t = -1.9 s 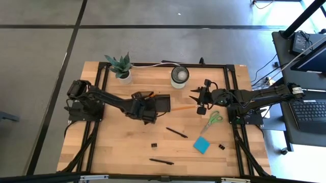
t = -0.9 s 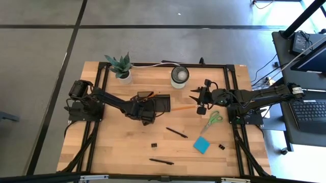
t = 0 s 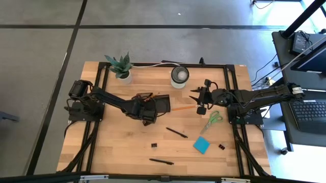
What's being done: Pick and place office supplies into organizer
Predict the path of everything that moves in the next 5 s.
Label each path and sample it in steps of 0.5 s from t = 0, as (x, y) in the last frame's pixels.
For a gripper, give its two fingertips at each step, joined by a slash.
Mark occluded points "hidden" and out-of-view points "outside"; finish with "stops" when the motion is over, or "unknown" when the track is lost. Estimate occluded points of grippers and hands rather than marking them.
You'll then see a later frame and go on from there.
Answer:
black binder clip: (154, 145) (154, 145) (154, 145) (154, 145) (154, 145) (154, 145) (154, 141) (154, 134) hidden (147, 108) (146, 109)
robot's left gripper: (145, 106)/(147, 110) (153, 129)/(152, 134) (159, 144)/(157, 150) (156, 146)/(155, 151) (154, 145)/(154, 150) (154, 146)/(154, 148) (156, 145)/(156, 145) (148, 121)/(148, 121) (143, 109)/(143, 109) stops

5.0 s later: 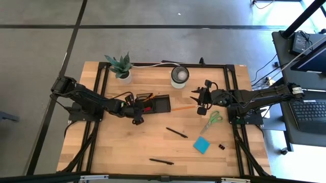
orange pencil: (184, 108) (184, 108) (184, 108) (184, 108) (184, 108) (184, 108) (184, 108) (184, 107) (184, 119) (177, 121) (173, 121)
robot's left gripper: (142, 108)/(143, 109) (146, 108)/(147, 110) (150, 120)/(150, 122) (150, 120)/(150, 122) (150, 120)/(150, 122) (151, 118)/(151, 120) (151, 118)/(151, 120) (152, 118)/(152, 120) (152, 117)/(153, 120) (160, 117)/(160, 119) (159, 123)/(159, 126)
robot's right gripper: (190, 97)/(191, 92) (190, 97)/(191, 92) (196, 102)/(197, 98) (197, 105)/(198, 101) (193, 107)/(193, 102) (191, 108)/(192, 103) (189, 109)/(190, 106) (190, 110)/(190, 110) (191, 120)/(191, 120) (183, 121)/(183, 121) (179, 122)/(179, 122)

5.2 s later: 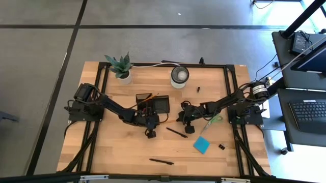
orange pencil: (172, 121) (173, 121) (173, 121) (174, 120) (176, 120) (176, 120) (176, 120) (176, 120) (175, 120) (173, 117) (167, 112)
robot's left gripper: (159, 124)/(159, 125) (158, 125)/(158, 125) (158, 126)/(158, 126) (158, 126)/(158, 126) (158, 126)/(158, 126) (158, 126)/(158, 126) (158, 126)/(158, 126) (158, 126)/(158, 126) (158, 126)/(158, 126) (160, 124)/(160, 127) (146, 112)/(147, 115)
robot's right gripper: (178, 122)/(178, 122) (178, 122)/(177, 120) (179, 121)/(178, 115) (183, 119)/(183, 113) (186, 118)/(186, 113) (187, 119)/(187, 114) (185, 120)/(185, 116) (185, 119)/(185, 117) (185, 119)/(185, 118) (185, 118)/(185, 117) (182, 111)/(182, 110)

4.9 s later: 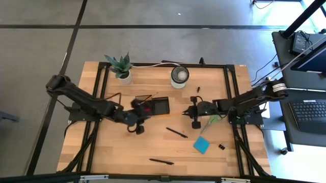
orange pencil: (168, 115) (161, 100) (153, 99) (150, 99) (149, 99) (149, 100) (149, 102) stops
robot's left gripper: (150, 115)/(151, 117) (138, 113)/(139, 115) (136, 117)/(137, 119) (136, 117)/(136, 119) (135, 116)/(136, 118) (135, 116)/(136, 118) (135, 116)/(136, 118) (150, 123)/(150, 125) (160, 125)/(160, 127) (166, 128)/(166, 130) (168, 130)/(167, 132)
robot's right gripper: (182, 114)/(182, 113) (175, 97)/(175, 96) (164, 93)/(164, 92) (158, 95)/(157, 94) (158, 95)/(156, 93) (158, 94)/(155, 89) (171, 104)/(170, 97) (184, 122)/(184, 115) (184, 131)/(184, 125) (184, 136)/(185, 130) (182, 138)/(184, 133)

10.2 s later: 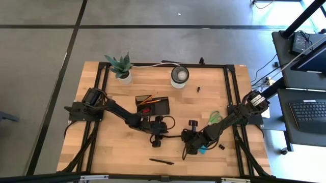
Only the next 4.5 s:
robot's left gripper: (168, 133)/(168, 137) (168, 134)/(168, 137) (167, 136)/(167, 139) (168, 137)/(168, 141) (170, 133)/(170, 137) (170, 134)/(170, 137) (169, 137)/(169, 141) (169, 138)/(169, 141) (165, 138)/(165, 140) (165, 139)/(165, 139)

